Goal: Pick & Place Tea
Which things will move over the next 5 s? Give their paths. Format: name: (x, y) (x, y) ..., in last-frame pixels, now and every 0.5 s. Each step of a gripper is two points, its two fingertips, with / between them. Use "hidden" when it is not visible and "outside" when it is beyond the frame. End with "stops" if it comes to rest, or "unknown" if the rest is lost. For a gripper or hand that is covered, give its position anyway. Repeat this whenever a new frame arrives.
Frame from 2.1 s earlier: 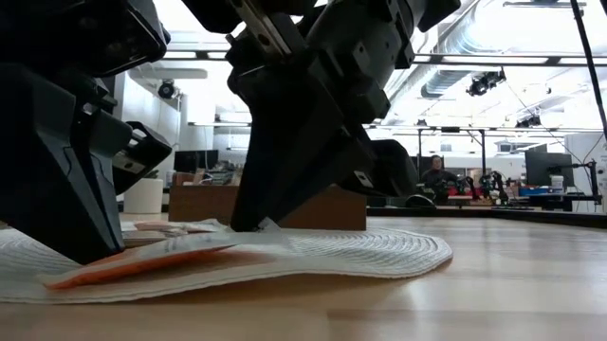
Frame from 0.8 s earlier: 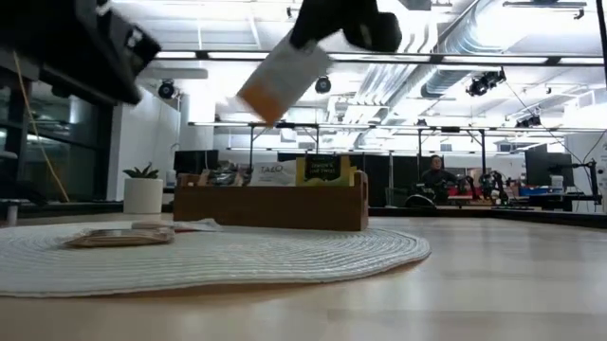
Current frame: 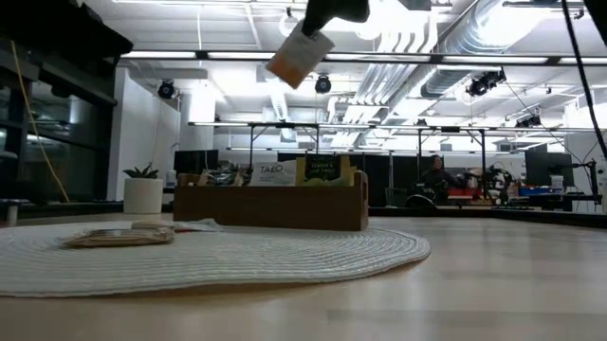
white and orange Tazo tea packet: (300, 54) (281, 123) (264, 127) (256, 117) (256, 113) (259, 111) stops
robot's left gripper: (124, 22)/(124, 22) (103, 11)/(103, 11) outside (92, 1)/(92, 1) (122, 34)/(109, 20) (150, 39)/(135, 26) (203, 72)/(192, 57) (249, 67)/(237, 52) (260, 63)/(250, 48) (264, 74)/(255, 58) (261, 65)/(260, 63)
robot's right gripper: (306, 34)/(306, 35) (279, 98)/(279, 98) (272, 112)/(272, 112) (260, 97)/(260, 97) (263, 92)/(263, 92) (262, 89)/(262, 89) (263, 81)/(263, 81) stops

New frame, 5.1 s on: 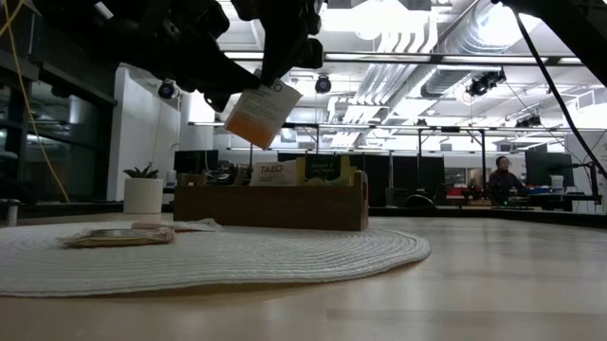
white and orange Tazo tea packet: (263, 110) (262, 110) (261, 108) (266, 126) (268, 147) (270, 169) (272, 178) (273, 179) (273, 180) stops
white and orange Tazo tea packet: (177, 226) (177, 226) (177, 226) (177, 226) (176, 226) (176, 226) (175, 226) (175, 226) (175, 226) (178, 218) (184, 212)
copper foil tea packet: (119, 237) (119, 237) (119, 237) (119, 237) (121, 238) (123, 239) (123, 240) (123, 240) (123, 240) (126, 240) (140, 240)
white woven placemat: (182, 253) (182, 253) (182, 253) (183, 253) (186, 255) (189, 257) (190, 258) (190, 258) (190, 258) (192, 258) (203, 257)
robot's left gripper: (261, 65)/(260, 64) (261, 67)/(261, 67) (250, 57)/(250, 57) (262, 95)/(262, 95) (275, 123)/(275, 123) (276, 144)/(276, 144) (279, 122)/(277, 111) (244, 60)/(243, 58) (144, 151)/(144, 151) (129, 191)/(129, 191) (124, 234)/(124, 234)
robot's right gripper: (265, 84)/(265, 84) (277, 76)/(280, 80) (320, 13)/(328, 22) (340, 32)/(351, 43) (360, 23)/(371, 37) (358, 20)/(368, 34) (358, 20)/(368, 34) outside/(326, 17) (226, 65)/(247, 87) (193, 120)/(216, 141) (209, 136)/(232, 157)

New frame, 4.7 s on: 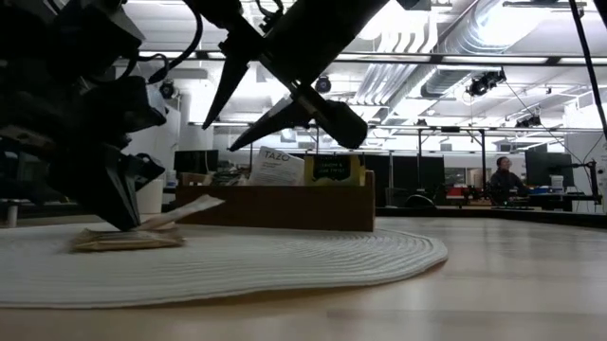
copper foil tea packet: (127, 240) (149, 240) (150, 240) (151, 240) (152, 240) (152, 240) (152, 240) (152, 240) (152, 240) (150, 240) (143, 239)
white woven placemat: (193, 258) (209, 257) (210, 257) (211, 257) (211, 257) (211, 257) (211, 257) (211, 257) (211, 257) (210, 257) (204, 256)
robot's left gripper: (128, 212)/(128, 212) (123, 237)/(123, 237) stops
robot's right gripper: (205, 127)/(228, 148) (217, 156)/(240, 177) (222, 171)/(244, 192) (199, 190)/(220, 213) (203, 192)/(224, 214) (226, 180)/(239, 192) (226, 182)/(238, 192) (220, 178)/(244, 199) (217, 181)/(242, 203) (219, 194)/(240, 212) (225, 201)/(226, 201)

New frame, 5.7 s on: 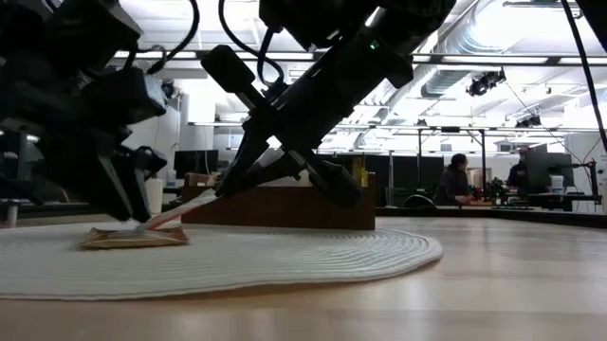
white and orange Tazo tea packet: (182, 209) (216, 148) (251, 87) (276, 65) (270, 119) (271, 151) (277, 160) (281, 174) stops
robot's left gripper: (138, 203)/(122, 200) (165, 116)/(143, 100) (162, 68)/(147, 54) (158, 66)/(140, 50) (157, 69)/(139, 53) (154, 75)/(136, 61) (152, 78)/(134, 65) (152, 78)/(133, 64) (151, 78)/(133, 64) (143, 87)/(123, 74) (135, 107)/(112, 94)
robot's right gripper: (217, 194)/(217, 194) (209, 156)/(209, 156) (271, 45)/(271, 45) (293, 31)/(293, 31) (280, 93)/(280, 93) (291, 127)/(291, 127) (295, 134)/(295, 134) (306, 166)/(306, 166) (289, 134)/(289, 134) (270, 117)/(276, 123) (187, 73)/(191, 77)

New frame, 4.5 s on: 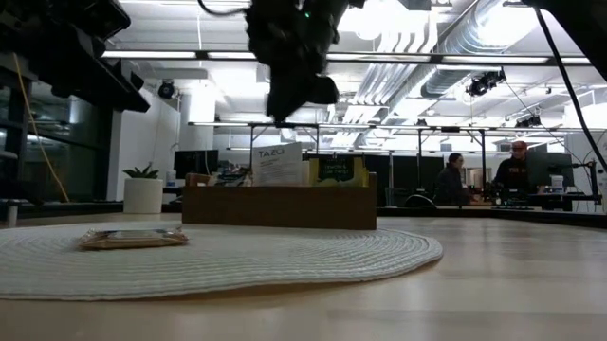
white and orange Tazo tea packet: (278, 174) (278, 174) (278, 174) (278, 174) (273, 173) (265, 171) (263, 171) (263, 171) (265, 172) stops
copper foil tea packet: (134, 238) (134, 238) (134, 238) (134, 238) (113, 238) (78, 237) (71, 236) (73, 236) (91, 213) (111, 185) (135, 163)
white woven placemat: (194, 255) (194, 255) (194, 255) (194, 255) (187, 259) (176, 266) (170, 262) (166, 258) (167, 256) (169, 254) (171, 252)
robot's left gripper: (143, 87)/(123, 74) (135, 107)/(112, 94) (122, 133)/(92, 114) (104, 159)/(67, 140) (101, 185)/(66, 170) (94, 205)/(65, 185) (78, 198)/(47, 169) (68, 207)/(37, 182) (56, 202)/(55, 201) (66, 184)/(65, 184) (108, 123)/(108, 123)
robot's right gripper: (270, 117)/(276, 123) (187, 73)/(191, 77) (130, 172)/(130, 172) (143, 214)/(143, 214) (143, 250)/(144, 250) (119, 294)/(119, 294) (116, 279)/(116, 279) (119, 274)/(119, 274) (110, 268)/(110, 268) (136, 208)/(136, 208) (175, 126)/(175, 126)

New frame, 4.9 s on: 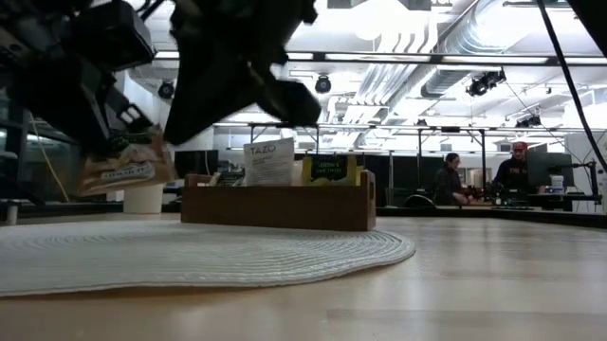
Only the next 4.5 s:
copper foil tea packet: (128, 163) (162, 162) (195, 162) (222, 164) (219, 181) (218, 191) stops
robot's left gripper: (102, 127)/(102, 127) (157, 89)/(156, 89) (194, 123)/(194, 123) (216, 138)/(216, 138) (216, 147)/(216, 147) (219, 167)/(212, 169) (224, 117)/(205, 122) (165, 68)/(160, 68) (138, 19)/(138, 19) (166, 49)/(166, 49)
robot's right gripper: (171, 145)/(171, 145) (193, 121)/(193, 121) (275, 92)/(275, 92) (304, 60)/(304, 60) (308, 65)/(308, 65) (309, 67)/(309, 67) (326, 45)/(338, 52) (413, 15)/(420, 18) (411, 18)/(411, 24) (412, 48)/(412, 51)

